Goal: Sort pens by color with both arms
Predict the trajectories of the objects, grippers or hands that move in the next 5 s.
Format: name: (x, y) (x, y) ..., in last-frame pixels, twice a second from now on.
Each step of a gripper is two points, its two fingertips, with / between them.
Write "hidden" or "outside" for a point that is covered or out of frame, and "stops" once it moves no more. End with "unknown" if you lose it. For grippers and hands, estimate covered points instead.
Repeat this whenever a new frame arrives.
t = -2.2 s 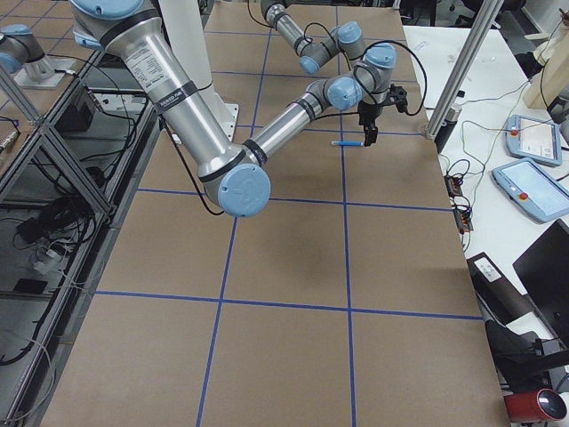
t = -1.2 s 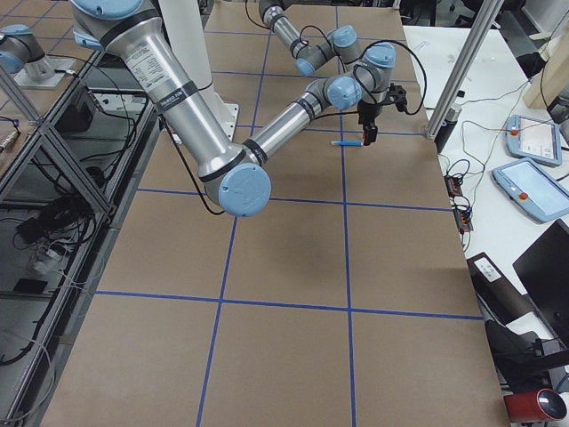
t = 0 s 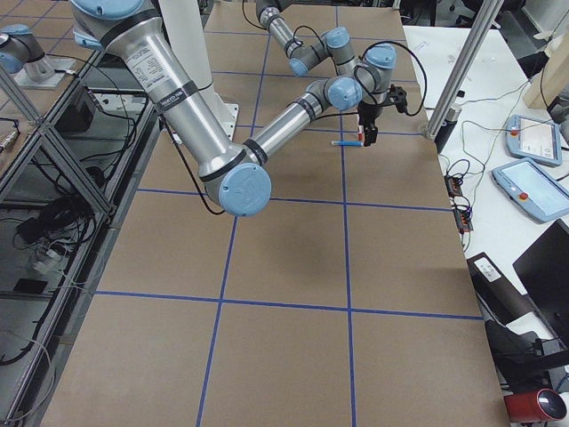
white marker with red cap: (360, 126) (352, 127) (346, 128) stops
robot's left gripper: (363, 110)/(364, 113) (353, 103)/(355, 107) (344, 77)/(344, 82) (343, 52)/(342, 56) (341, 34)/(340, 38) (338, 25)/(336, 30) stops
robot's right gripper: (361, 126)/(366, 145) (361, 125)/(366, 144) (357, 118)/(362, 137) (342, 108)/(347, 126) (326, 101)/(333, 119) (311, 95)/(319, 112) (297, 99)/(305, 116) (295, 101)/(301, 116) (296, 104)/(301, 116) (297, 107)/(300, 116) (297, 109)/(299, 115)

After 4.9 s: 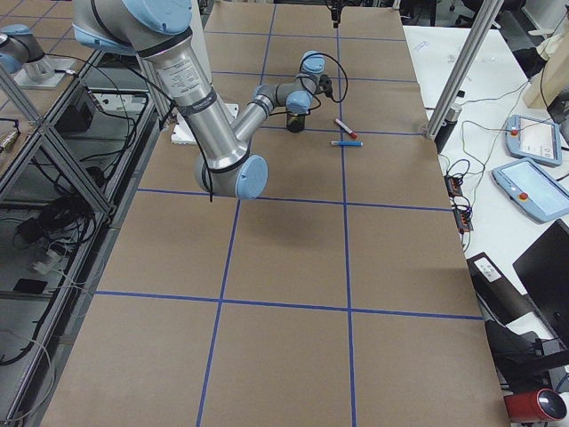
green pen: (294, 116) (294, 116) (294, 116) (295, 115) (298, 111) (310, 101) (323, 90) (337, 89) (352, 94) (353, 100) (351, 107)
robot's right gripper: (297, 109)/(300, 115) (296, 110)/(298, 116) (296, 111)/(297, 116) (295, 111)/(296, 115) (296, 105)/(297, 108) (308, 97)/(309, 101) (321, 88)/(322, 91) (339, 79)/(339, 83) (350, 85)/(350, 88) (351, 91)/(351, 94) (348, 97)/(347, 100)

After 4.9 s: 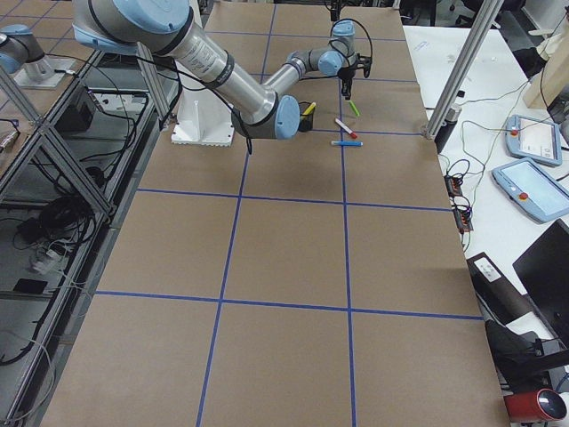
green pen: (352, 106) (344, 111) (340, 108) (340, 102) hidden hidden hidden (339, 97) stops
robot's left gripper: (336, 23)/(334, 28) (336, 23)/(334, 28) (336, 25)/(334, 30) (334, 32)/(334, 37) (331, 48)/(333, 52) (325, 68)/(328, 72) (322, 82)/(325, 87) (318, 92)/(321, 97) (316, 97)/(320, 102) stops
robot's right gripper: (348, 97)/(347, 100) (347, 96)/(346, 99) (346, 90)/(345, 100) (345, 96)/(347, 113) (351, 117)/(356, 137) (363, 139)/(368, 161) (380, 178)/(388, 201) (394, 217)/(407, 242) (395, 236)/(411, 263) stops

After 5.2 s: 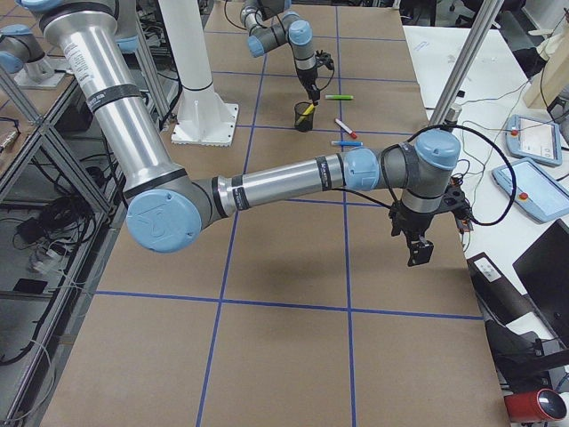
yellow pen: (306, 113) (305, 114) (305, 114) (305, 113) (306, 113) (304, 108) (302, 104) (306, 95) (322, 77) (338, 60) (346, 55)
robot's left gripper: (311, 98)/(315, 105) (309, 102)/(313, 108) (310, 102)/(314, 108) (313, 101)/(316, 107) (314, 102)/(316, 107) (314, 103)/(315, 106) (313, 102)/(314, 104) (311, 81)/(312, 84) (329, 54)/(330, 56) (351, 39)/(351, 42) (364, 49)/(365, 52)

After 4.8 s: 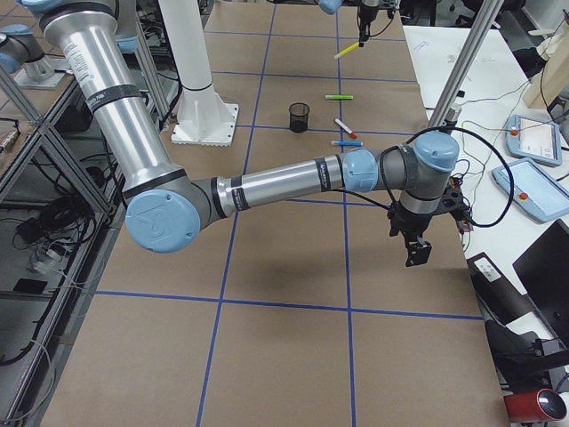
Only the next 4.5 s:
yellow pen: (348, 50) (345, 61) (342, 72) (340, 82) stops
robot's left gripper: (359, 44)/(359, 46) (367, 55)/(367, 58) (356, 71)/(356, 73) (349, 79)/(349, 82) (352, 75)/(351, 85) (361, 41)/(360, 52) (349, 2)/(345, 10) outside outside outside
robot's right gripper: (393, 237)/(409, 264) (392, 236)/(407, 264) (388, 235)/(402, 263) (385, 234)/(399, 262) (385, 234)/(399, 262) (388, 230)/(402, 258) (384, 228)/(398, 255) (354, 238)/(365, 267) (345, 238)/(357, 266) (345, 241)/(356, 269)

